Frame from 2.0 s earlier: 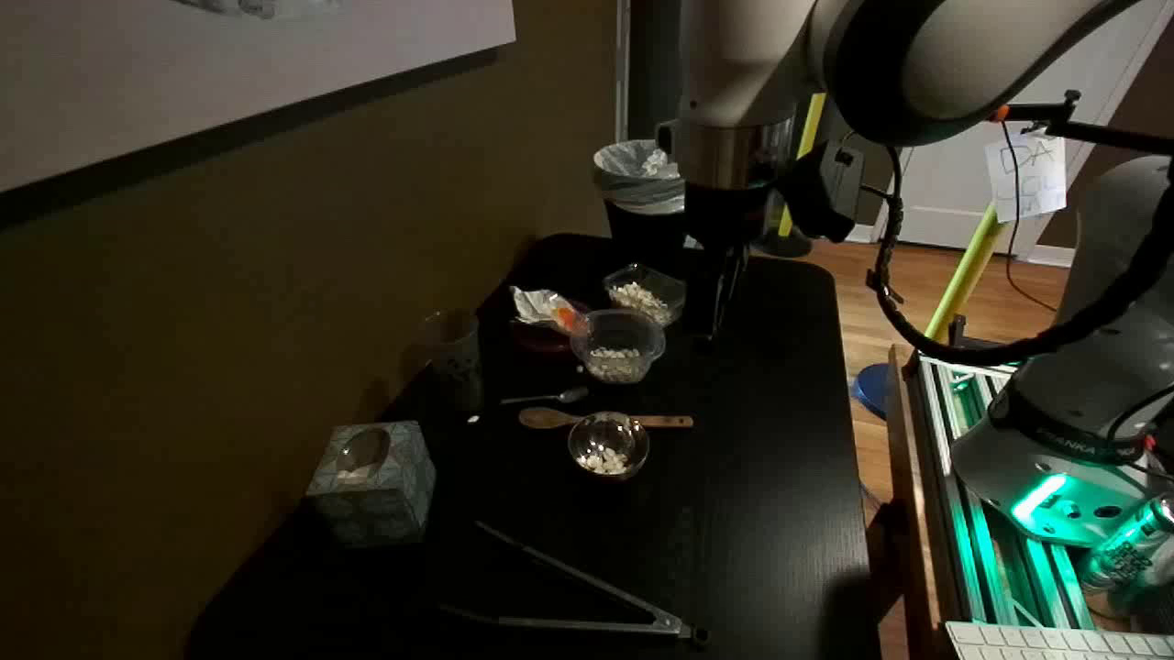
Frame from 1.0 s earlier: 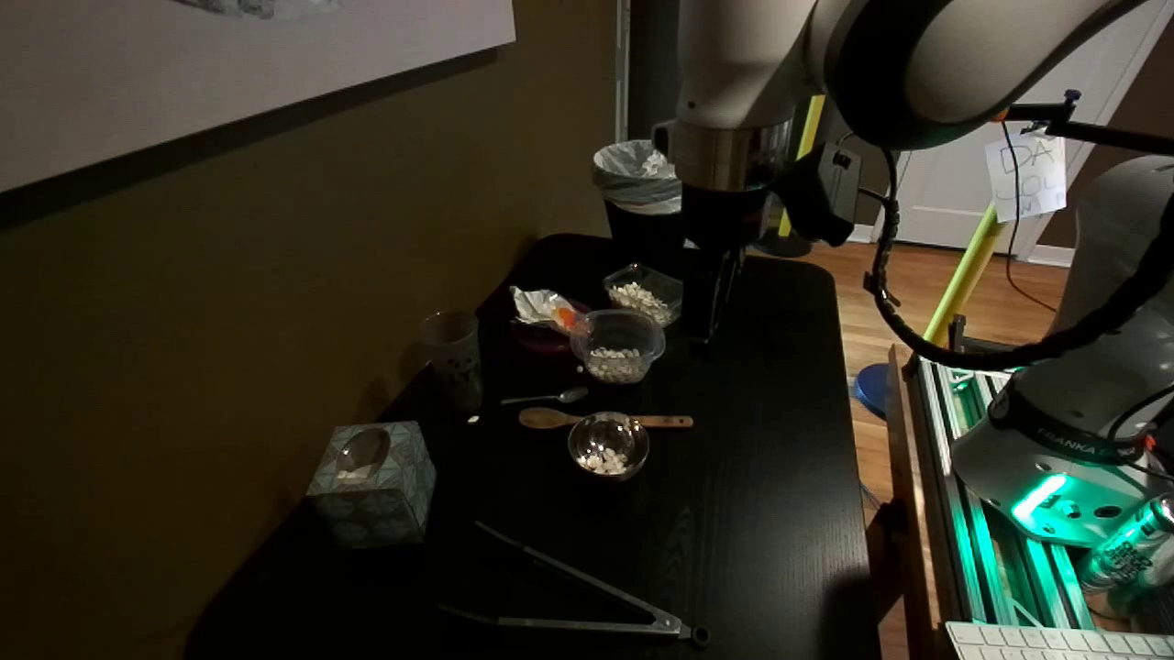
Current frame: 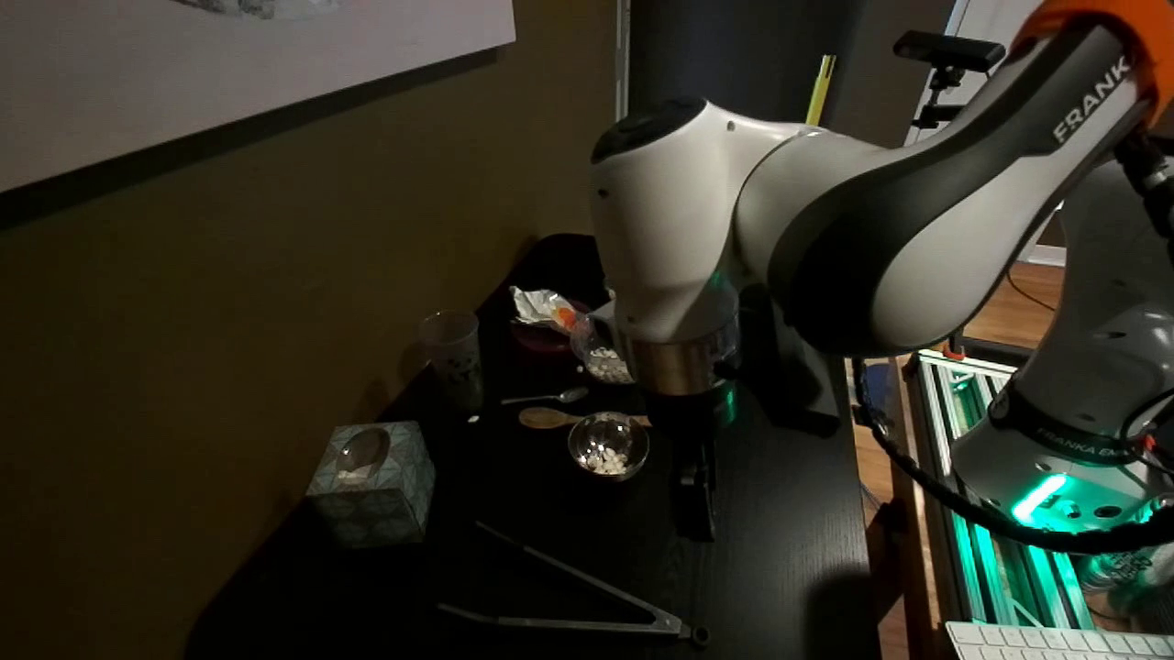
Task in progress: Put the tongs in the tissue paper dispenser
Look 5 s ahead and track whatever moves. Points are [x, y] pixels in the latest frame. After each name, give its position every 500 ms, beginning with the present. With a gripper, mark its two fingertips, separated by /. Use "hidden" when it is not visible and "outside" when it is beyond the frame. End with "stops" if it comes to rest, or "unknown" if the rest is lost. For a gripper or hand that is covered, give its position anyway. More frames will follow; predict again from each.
metal tongs with black tips: [569, 596] [569, 596] [569, 596] [569, 596] [569, 596] [565, 598] [557, 602] [566, 603] [586, 601] [557, 561] [526, 536]
gripper: [705, 455]/[702, 530] [675, 545]/[676, 626] [649, 577]/[649, 658] [637, 584]/outside [609, 556]/[599, 629] [600, 574]/[591, 648] [591, 587]/[583, 640] [584, 612]/[581, 639] [606, 603]/[612, 632] [581, 540]/[587, 570] [556, 510]/[564, 538]

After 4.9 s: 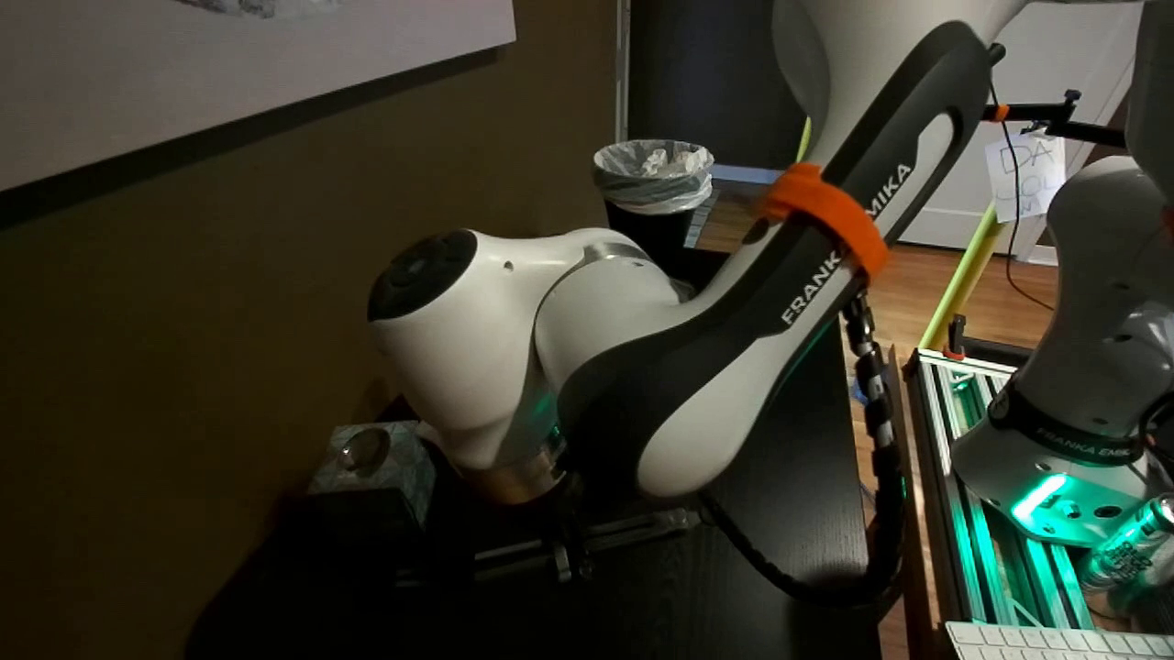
metal tongs with black tips: [543, 552] [479, 494] [415, 436] [395, 387] [403, 354] [407, 349] [393, 348] [383, 357] [391, 354] stops
gripper: [575, 533]/[582, 562] [498, 407]/[512, 430] [441, 358]/[459, 379] [430, 315]/[449, 336] [441, 291]/[463, 306] [416, 318]/[439, 329] [400, 317]/[425, 325] [379, 329]/[405, 335] [390, 326]/[416, 331] stops

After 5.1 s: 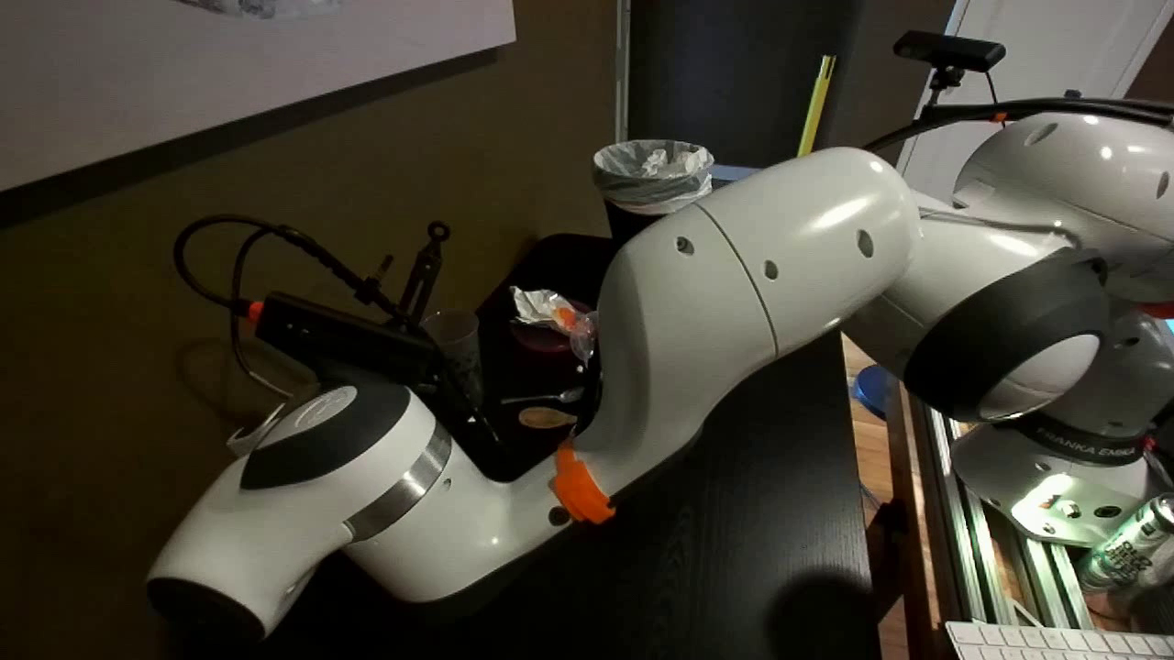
metal tongs with black tips: [398, 356] [427, 361] [421, 350] [416, 357] [388, 340] [362, 331] [370, 361] [376, 383] [376, 392] [376, 398] [369, 400]
gripper: [391, 321]/[416, 329] [418, 336]/[442, 340] [413, 321]/[439, 321] [405, 331]/[431, 330] [385, 318]/[413, 318] [334, 283]/[367, 285] [367, 326]/[394, 329] [369, 347]/[395, 350] [372, 360]/[398, 363] [372, 370]/[397, 371] [348, 380]/[414, 383]

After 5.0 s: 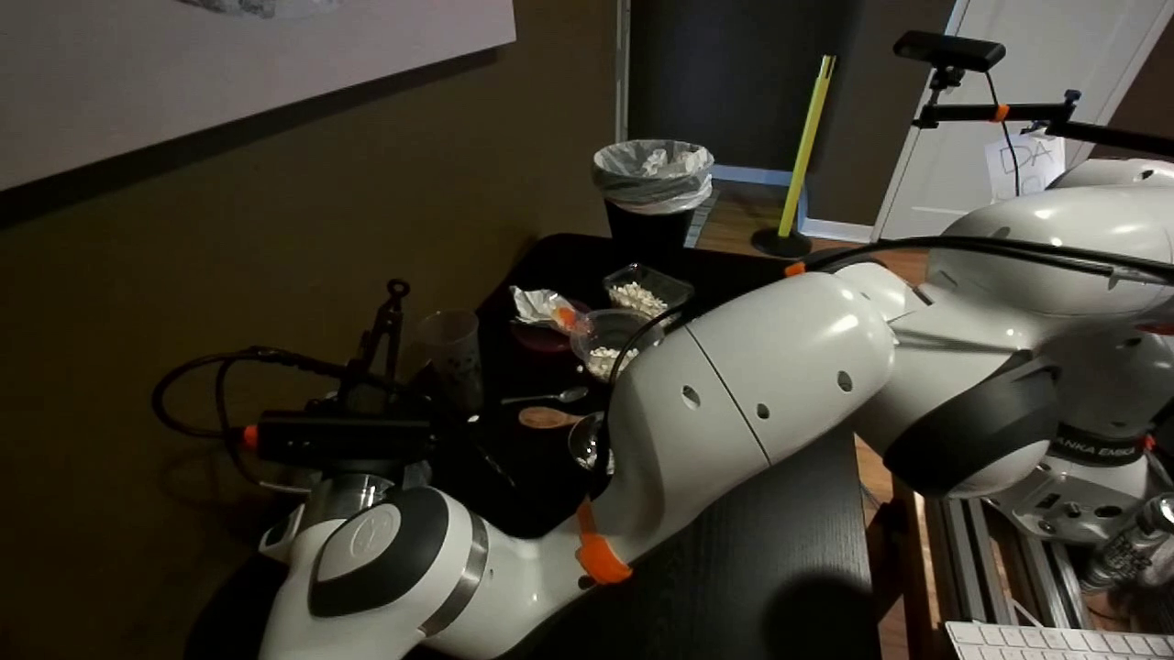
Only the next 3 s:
gripper: [348, 380]/[414, 383] [326, 396]/[404, 395] [286, 439]/[373, 432] [195, 432]/[299, 435] [150, 456]/[264, 469] [166, 465]/[277, 482] [108, 438]/[239, 475]

